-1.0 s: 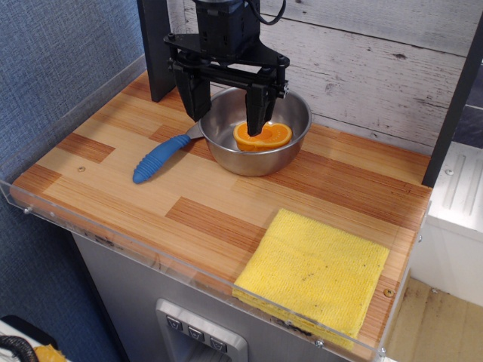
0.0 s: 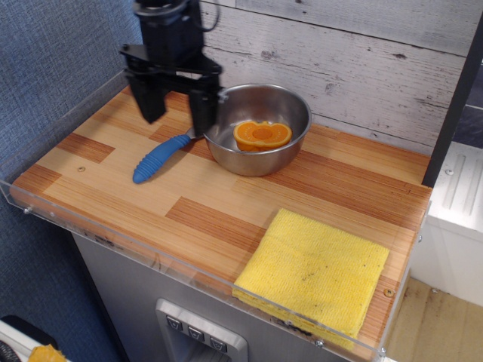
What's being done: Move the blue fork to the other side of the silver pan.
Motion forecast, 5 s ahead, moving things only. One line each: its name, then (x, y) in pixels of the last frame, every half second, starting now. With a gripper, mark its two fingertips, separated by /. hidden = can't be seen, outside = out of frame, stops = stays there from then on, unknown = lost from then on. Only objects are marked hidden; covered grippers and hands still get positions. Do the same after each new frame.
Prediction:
blue-handled fork: (176, 147) (176, 147) (176, 147) (176, 147) (176, 147) (176, 147) (176, 149) (149, 131) (172, 109) (257, 126) (336, 133)
black robot gripper: (152, 121)/(202, 135) (130, 125)/(174, 141) (113, 138)/(155, 152) (120, 148)/(162, 161) (125, 154)/(166, 167) (137, 157)/(175, 170) (149, 157)/(173, 165) (129, 142)/(156, 144) (154, 117)/(180, 119) (237, 138)/(268, 142) (313, 151)/(349, 155)

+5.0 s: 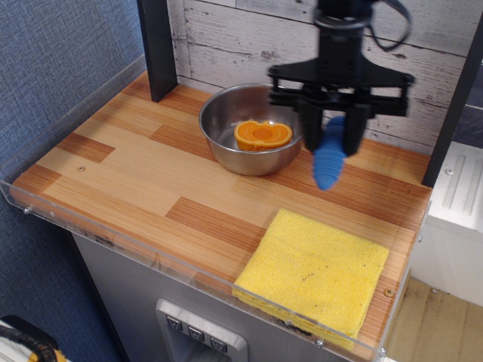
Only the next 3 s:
blue-handled fork: (336, 133) (345, 156) (340, 162) (358, 176) (359, 183) stops
black robot gripper: (313, 151)/(349, 155) (321, 174)/(356, 180) (318, 178)/(349, 185) (334, 190)/(369, 199) (325, 191)/(378, 207) (292, 146)/(349, 157) (254, 80)/(312, 84)

